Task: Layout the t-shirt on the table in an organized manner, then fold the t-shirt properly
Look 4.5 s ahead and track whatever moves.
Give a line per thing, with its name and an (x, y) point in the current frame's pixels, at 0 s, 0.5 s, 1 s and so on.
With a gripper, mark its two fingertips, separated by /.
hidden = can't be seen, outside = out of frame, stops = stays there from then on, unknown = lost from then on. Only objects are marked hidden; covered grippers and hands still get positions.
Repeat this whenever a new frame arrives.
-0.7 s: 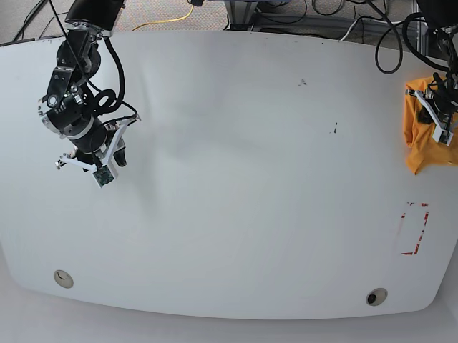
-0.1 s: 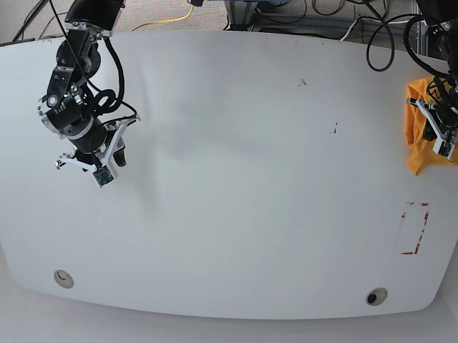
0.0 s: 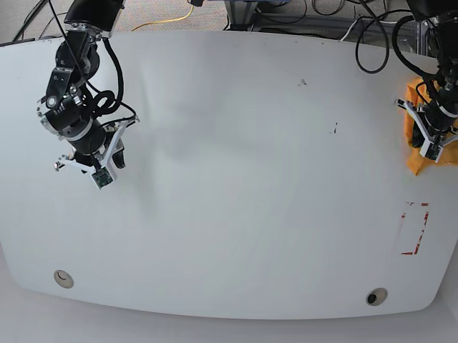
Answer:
robot's left gripper: (416, 149)/(416, 149) (359, 180)/(359, 180) (320, 180)/(320, 179) (319, 134)/(319, 134) (319, 68)/(319, 67) (316, 15)/(315, 15) outside outside outside (312, 1)/(312, 1)
robot's right gripper: (121, 168)/(113, 172) (127, 191)/(118, 196) (145, 165)/(137, 169) (128, 112)/(127, 113) (136, 46)/(135, 47) outside outside outside outside outside

